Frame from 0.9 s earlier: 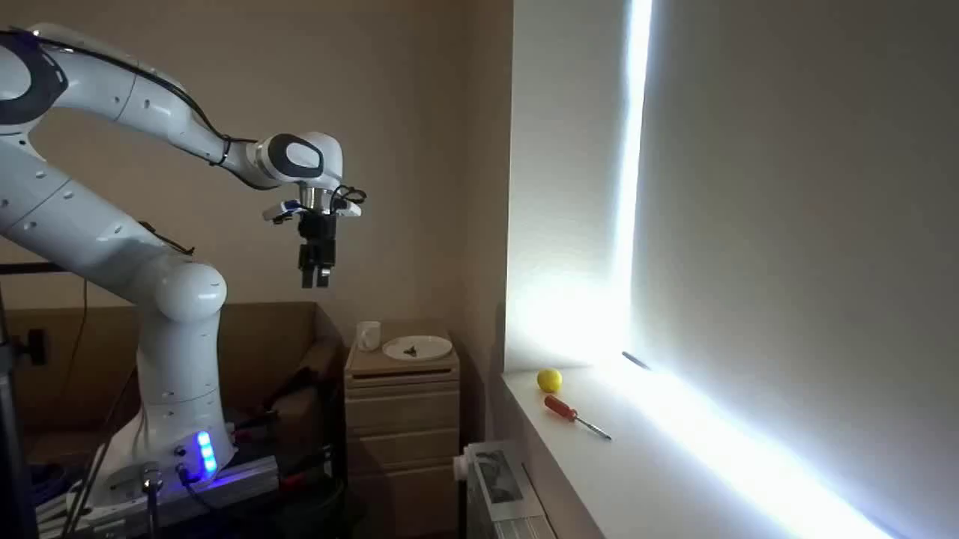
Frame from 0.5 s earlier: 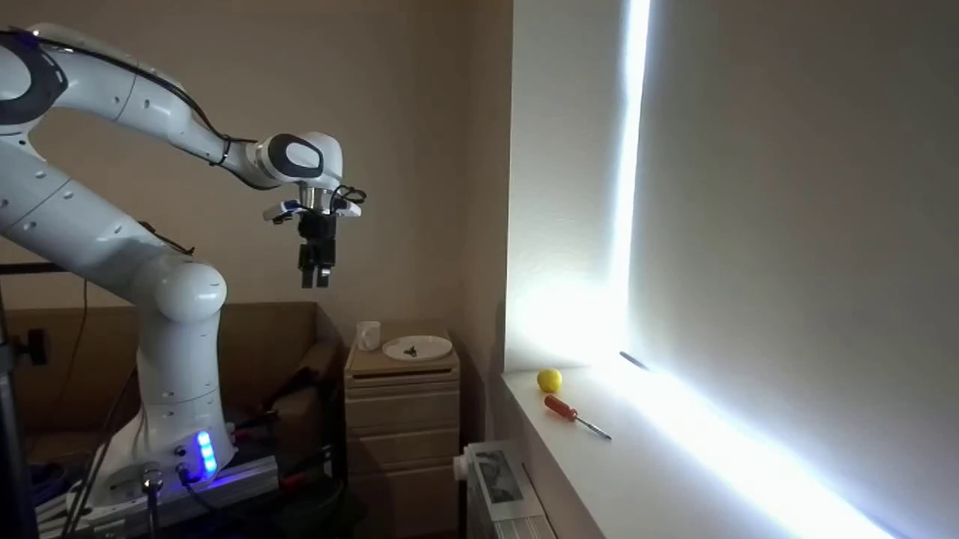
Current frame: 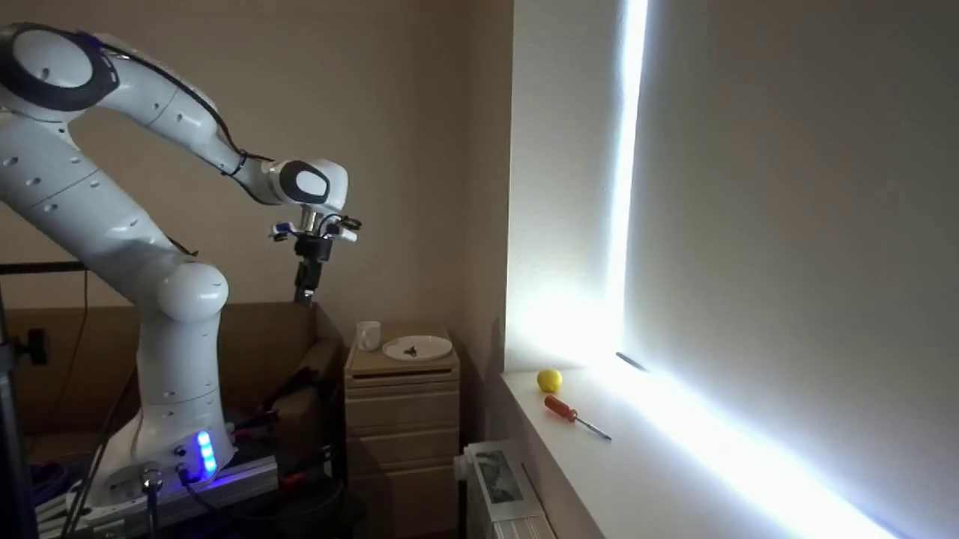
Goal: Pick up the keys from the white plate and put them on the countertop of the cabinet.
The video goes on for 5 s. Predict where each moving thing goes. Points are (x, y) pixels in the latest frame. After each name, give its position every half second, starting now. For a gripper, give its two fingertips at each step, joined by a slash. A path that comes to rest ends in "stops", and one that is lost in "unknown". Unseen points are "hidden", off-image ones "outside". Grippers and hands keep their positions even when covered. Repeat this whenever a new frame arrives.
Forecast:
gripper: (307, 305)/(300, 303) (301, 314)/(307, 304) (307, 313)/(318, 303) (351, 306)/(368, 296) (361, 304)/(380, 293) (378, 332)/(398, 322) (382, 329)/(402, 320) (389, 339)/(410, 331) (399, 342)/(421, 335) (400, 346)/(422, 340) (403, 348)/(425, 344)

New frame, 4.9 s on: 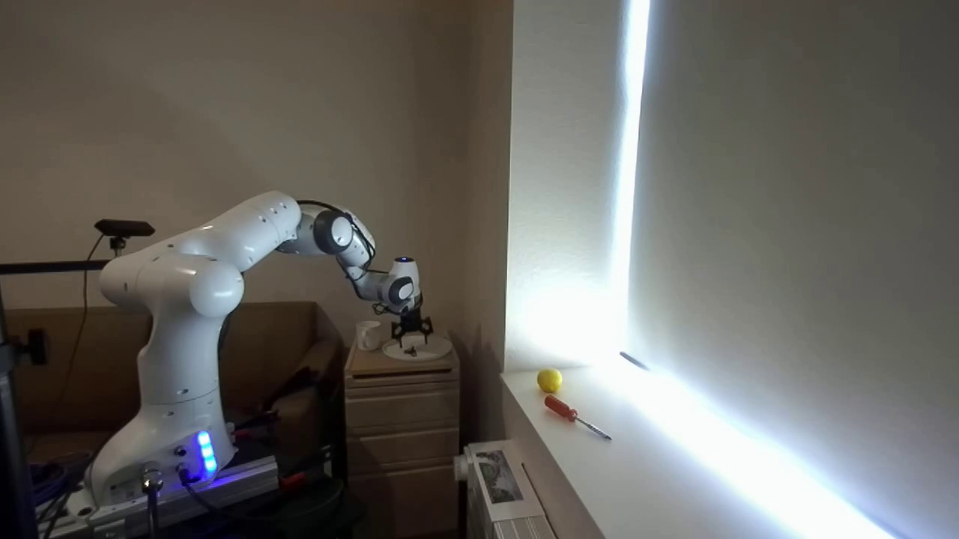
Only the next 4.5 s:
small bunch of keys: (411, 352) (411, 352) (409, 351) (408, 349) (407, 331) (396, 318) (375, 329) (368, 345) (370, 357) (372, 358)
gripper: (403, 348)/(426, 343) (397, 354)/(419, 350) (400, 352)/(412, 350) (406, 351)/(410, 350) (410, 330)/(414, 329) (395, 315)/(399, 314) (375, 327)/(378, 327) (364, 342)/(368, 342) (370, 358)/(374, 357) (371, 358)/(375, 356)

